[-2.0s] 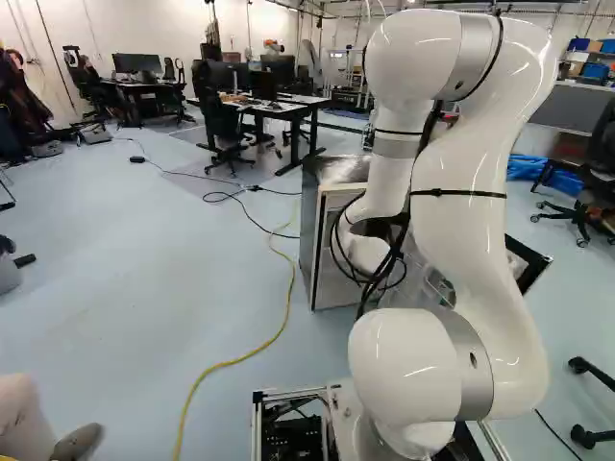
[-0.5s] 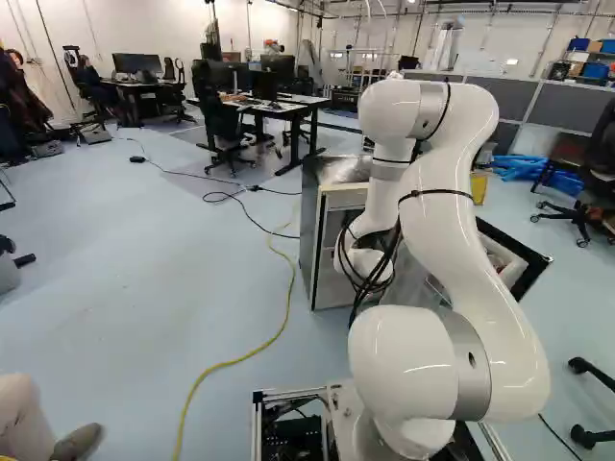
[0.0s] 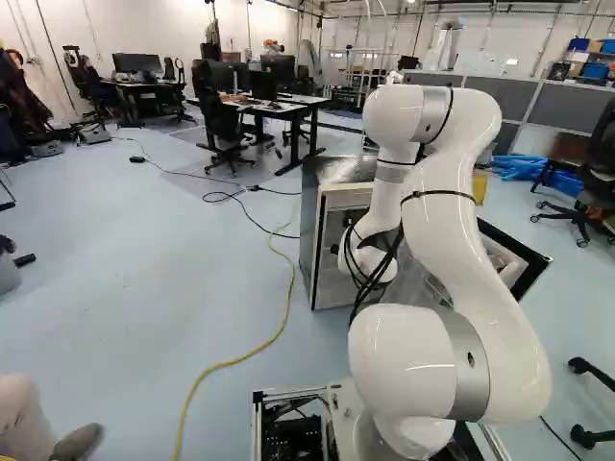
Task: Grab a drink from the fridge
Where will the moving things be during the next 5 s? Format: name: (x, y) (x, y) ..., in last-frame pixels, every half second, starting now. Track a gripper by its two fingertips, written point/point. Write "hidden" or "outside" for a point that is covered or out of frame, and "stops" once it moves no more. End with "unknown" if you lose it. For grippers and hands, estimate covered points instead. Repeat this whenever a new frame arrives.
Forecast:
robot's right gripper: (336, 247)/(367, 249) (340, 243)/(370, 245) (343, 239)/(373, 242) (342, 236)/(372, 239) (344, 233)/(374, 236) (347, 231)/(376, 234) (350, 232)/(379, 237) (352, 237)/(381, 243) (354, 240)/(381, 246) (355, 238)/(382, 244) (356, 233)/(383, 240)

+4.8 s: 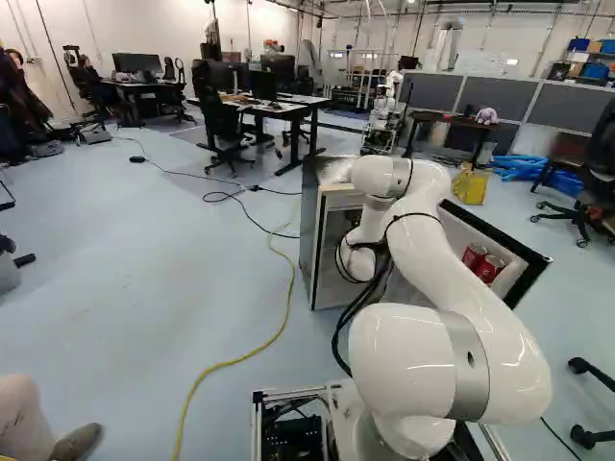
robot's right gripper: (356, 234)/(383, 241) (356, 233)/(383, 240) (359, 233)/(381, 239) (360, 233)/(380, 238) (363, 233)/(377, 237) (363, 233)/(377, 237) (363, 233)/(377, 237) (364, 232)/(378, 236) (366, 231)/(380, 235) stops

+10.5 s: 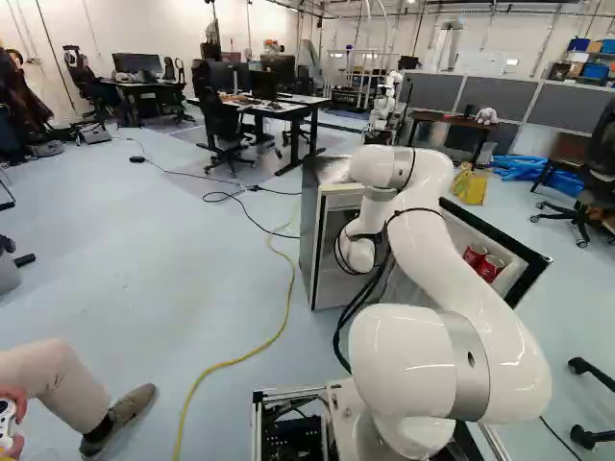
robot's right gripper: (365, 225)/(374, 228) (362, 225)/(373, 227) (360, 225)/(370, 227) (357, 225)/(369, 227) (355, 226)/(367, 227) (353, 222)/(366, 224) (358, 214)/(371, 216) (363, 205)/(377, 208) (364, 193)/(378, 196) (363, 183)/(377, 186) (362, 178)/(375, 181)

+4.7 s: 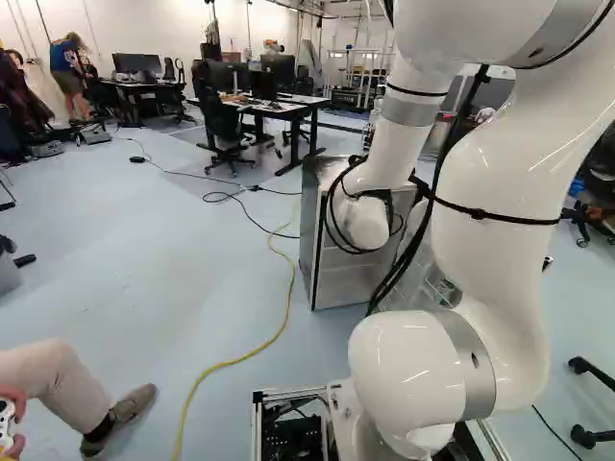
robot's right gripper: (363, 181)/(376, 184) (362, 174)/(374, 177) (355, 161)/(368, 164) (348, 157)/(360, 159) (343, 160)/(355, 161) (338, 161)/(350, 162) (339, 158)/(350, 159) (339, 157)/(350, 158) (339, 157)/(350, 158) (338, 159)/(349, 159) (330, 159)/(359, 161)

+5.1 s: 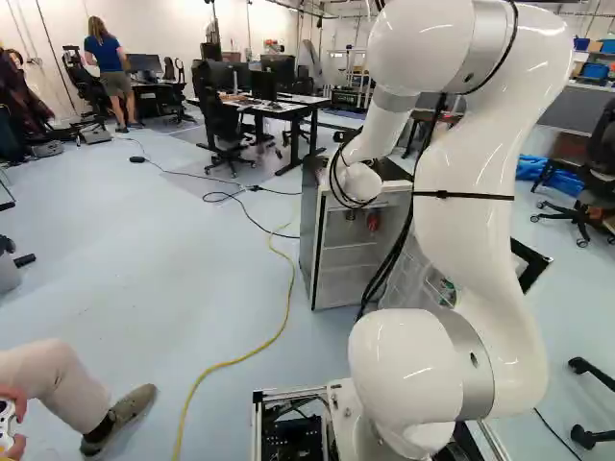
robot's right gripper: (329, 160)/(361, 162) (329, 164)/(362, 165) (340, 170)/(375, 173) (355, 183)/(392, 190) (368, 194)/(406, 204) (382, 191)/(422, 202) (399, 181)/(440, 193) (414, 175)/(457, 189) (426, 178)/(469, 194) (436, 180)/(480, 199) (444, 182)/(489, 204)

